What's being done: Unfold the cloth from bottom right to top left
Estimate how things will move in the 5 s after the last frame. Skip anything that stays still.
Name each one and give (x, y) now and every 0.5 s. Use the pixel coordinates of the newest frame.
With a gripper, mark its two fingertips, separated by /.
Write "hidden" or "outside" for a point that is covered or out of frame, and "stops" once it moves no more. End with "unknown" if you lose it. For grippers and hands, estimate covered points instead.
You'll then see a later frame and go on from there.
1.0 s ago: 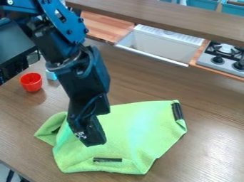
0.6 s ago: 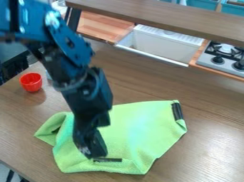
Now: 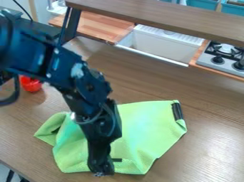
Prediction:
green cloth with black tape: (114, 136) (114, 136) (114, 136) (114, 136) (114, 137) (113, 140) (112, 139) (110, 133) (108, 124) (107, 113) (107, 106)
black robot gripper: (106, 174)/(104, 152) (107, 179)/(104, 159) (106, 180)/(104, 161) (106, 181)/(105, 162) (106, 181)/(106, 168) (107, 178)/(107, 173) (105, 159)/(105, 155) (98, 116)/(97, 111) (90, 91)/(88, 87) (84, 65)/(83, 61) (81, 52)/(80, 48)

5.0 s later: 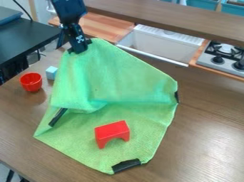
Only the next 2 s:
green cloth with black tape: (107, 106) (104, 108) stops
black robot gripper: (81, 52)/(80, 48) (80, 48)/(79, 44) (77, 48)/(76, 44) (73, 48)/(72, 44) (75, 47)/(74, 43)

